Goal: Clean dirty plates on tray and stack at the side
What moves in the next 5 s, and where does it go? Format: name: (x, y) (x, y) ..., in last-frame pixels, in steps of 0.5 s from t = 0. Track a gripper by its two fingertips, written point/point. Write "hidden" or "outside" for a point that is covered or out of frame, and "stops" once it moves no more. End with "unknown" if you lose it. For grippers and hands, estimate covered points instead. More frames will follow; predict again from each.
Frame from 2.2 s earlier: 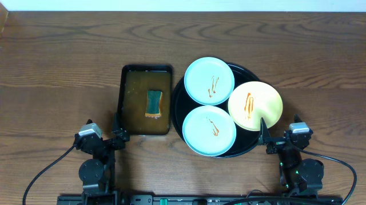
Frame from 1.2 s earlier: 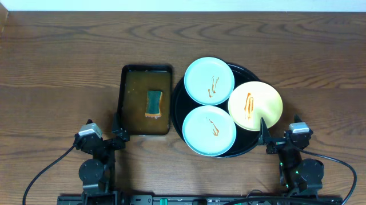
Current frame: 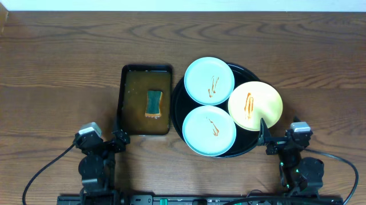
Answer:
green and orange sponge: (154, 104) (154, 104) (154, 104) (154, 104) (154, 104) (154, 104) (154, 104) (154, 103) (154, 99) (153, 93) (153, 72)
robot's left gripper: (92, 124)/(116, 117) (91, 124)/(116, 114) (92, 119)/(120, 108) (110, 100)/(137, 93) (136, 100)/(162, 98) (141, 105)/(164, 105) (142, 102)/(158, 101) (151, 103)/(152, 103) (151, 96)/(152, 96) (151, 96)/(152, 96) (150, 72)/(151, 72)
robot's right gripper: (263, 119)/(293, 117) (259, 119)/(289, 118) (249, 121)/(271, 121) (235, 130)/(254, 131) (228, 132)/(240, 134) (232, 132)/(237, 133) (233, 132)/(237, 133) (233, 132)/(237, 133) (233, 132)/(237, 133) (235, 132)/(235, 132) (234, 127)/(234, 127)

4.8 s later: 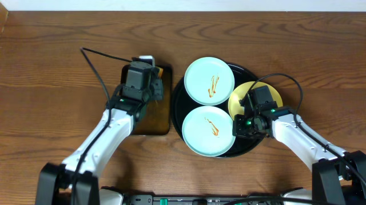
green and orange sponge: (154, 77) (152, 64) (152, 64) (152, 64) (154, 95) (176, 107) (204, 110) hidden hidden hidden hidden
robot's left gripper: (151, 78)/(153, 78) (148, 68)/(150, 68) (148, 68)/(150, 68) (148, 70)/(149, 70) (151, 103)/(152, 103) (170, 100)/(171, 100) (214, 122)/(215, 123) (218, 129)/(219, 129) (207, 116)/(208, 116) (218, 128)/(219, 128) (199, 114)/(200, 114)

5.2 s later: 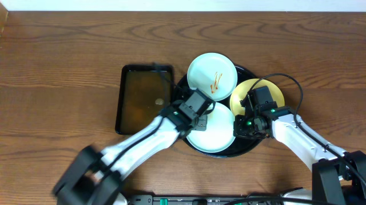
green and orange sponge: hidden (156, 102) (154, 104) (151, 107) (151, 107) (151, 107) (151, 107) (151, 107) (151, 107) (158, 107) (174, 108)
light blue plate: (210, 127) (210, 127) (215, 119) (222, 109) (220, 98) (223, 89) (239, 87) (262, 93) (286, 98) (300, 101) (301, 101)
yellow plate: (257, 103) (257, 103) (257, 103) (257, 103) (257, 103) (257, 103) (257, 103) (257, 103) (257, 103) (250, 107) (235, 117)
robot's left gripper: (195, 116)/(196, 116) (156, 100)/(157, 100) (145, 106)/(146, 105) stops
robot's right gripper: (236, 131)/(236, 131) (233, 131)/(239, 132) (232, 127)/(232, 127) (250, 103)/(250, 103) (247, 97)/(247, 97) (237, 82)/(237, 82) (279, 75)/(279, 75) (350, 99)/(350, 99) (295, 99)/(304, 103) (277, 111)/(279, 112) (269, 116)/(269, 116)

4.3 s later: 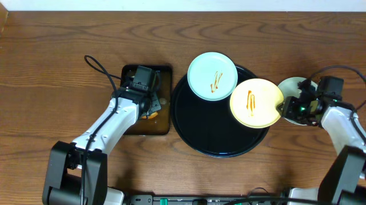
green and orange sponge: (151, 107) (167, 108) (184, 108) (204, 120) (219, 132) (211, 119) (216, 117) (210, 118) hidden hidden hidden
light blue plate: (212, 76) (212, 76) (211, 76) (211, 76) (211, 76) (211, 76) (211, 76) (214, 76) (221, 76) stops
yellow plate: (257, 103) (241, 113) (225, 123) (219, 126) (219, 126) (219, 128) (219, 130) (216, 128) (209, 127) stops
robot's left gripper: (145, 106)/(146, 105) (145, 106)/(147, 105) (165, 101)/(166, 101) (219, 129)/(220, 129) (215, 129)/(216, 129) (211, 119)/(212, 119) (216, 120)/(217, 120) (201, 113)/(202, 113) (193, 113)/(194, 113) (193, 113)/(194, 113) (187, 102)/(188, 102)
robot's right gripper: (278, 108)/(286, 111) (276, 115)/(276, 115) (249, 122)/(249, 122) (243, 124)/(243, 124) (245, 127)/(245, 127) (245, 130)/(245, 130) (245, 130)/(245, 130) (245, 130)/(245, 130) (236, 124)/(246, 125) (233, 129)/(233, 129) (238, 126)/(238, 126)

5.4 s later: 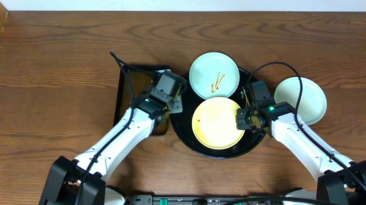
green and orange sponge: hidden (208, 124) hidden hidden hidden (154, 100) stops
light blue plate: (214, 76) (214, 76) (216, 77) (217, 77) (218, 77) (218, 77) (218, 76) (219, 76) (223, 76) (226, 76) (226, 76)
yellow plate: (218, 123) (221, 126) (220, 127) (221, 128) (219, 130) (220, 130) (221, 129) (220, 129) (222, 121) (229, 112) (242, 103)
robot's left gripper: (170, 99)/(171, 99) (208, 123)/(209, 124) (197, 118)/(198, 118) (171, 99)/(172, 99) (148, 98)/(149, 97) stops
robot's right gripper: (245, 120)/(245, 120) (247, 124)/(247, 124) (245, 125)/(245, 125) (247, 127)/(247, 127) (242, 133)/(251, 133) (243, 130)/(243, 130) (253, 123)/(253, 123) (239, 129)/(239, 129) (237, 123)/(237, 123) (256, 107)/(256, 107) (273, 93)/(273, 93)

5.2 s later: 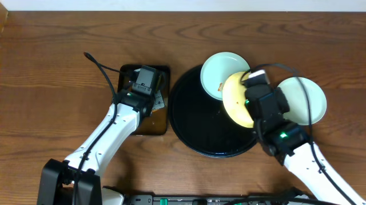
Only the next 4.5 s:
green and orange sponge: (154, 100) (154, 100) (154, 100) (154, 100) (185, 102) (217, 121) (222, 126) (220, 123) (215, 119) hidden
yellow plate: (246, 100) (244, 98) (288, 83) (274, 101) (231, 127) stops
robot's left gripper: (147, 98)/(149, 98) (147, 98)/(149, 98) (147, 98)/(149, 98) (147, 98)/(149, 98) (180, 100)/(181, 100) (220, 127)/(222, 127) (220, 127)/(222, 128) (225, 125)/(226, 126) (216, 122)/(218, 122) (197, 107)/(199, 107)
robot's right gripper: (268, 89)/(268, 89) (260, 87)/(260, 87) (322, 88)/(322, 88) (300, 99)/(300, 99) (260, 122)/(260, 122) (252, 123)/(259, 124) (252, 128)/(257, 128) (254, 128)/(254, 128) stops

